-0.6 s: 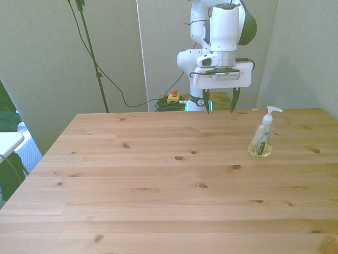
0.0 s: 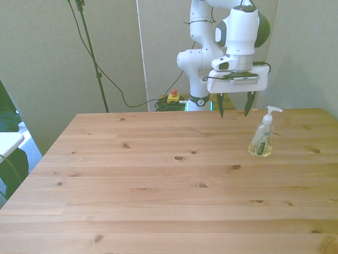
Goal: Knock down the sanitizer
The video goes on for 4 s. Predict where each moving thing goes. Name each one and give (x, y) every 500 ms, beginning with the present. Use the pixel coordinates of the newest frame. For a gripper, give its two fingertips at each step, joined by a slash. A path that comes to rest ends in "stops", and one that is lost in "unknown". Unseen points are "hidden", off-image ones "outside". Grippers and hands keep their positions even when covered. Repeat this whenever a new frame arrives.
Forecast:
clear sanitizer pump bottle: (262, 137) (262, 137) (262, 137) (262, 137) (261, 165) (260, 176) stops
robot gripper: (222, 118)/(245, 117) (235, 124)/(251, 123) (248, 130)/(257, 130) (261, 137)/(263, 137) (261, 145)/(263, 145) (258, 155)/(260, 155) (255, 157)/(259, 157) (253, 145)/(265, 145) (250, 135)/(268, 135)

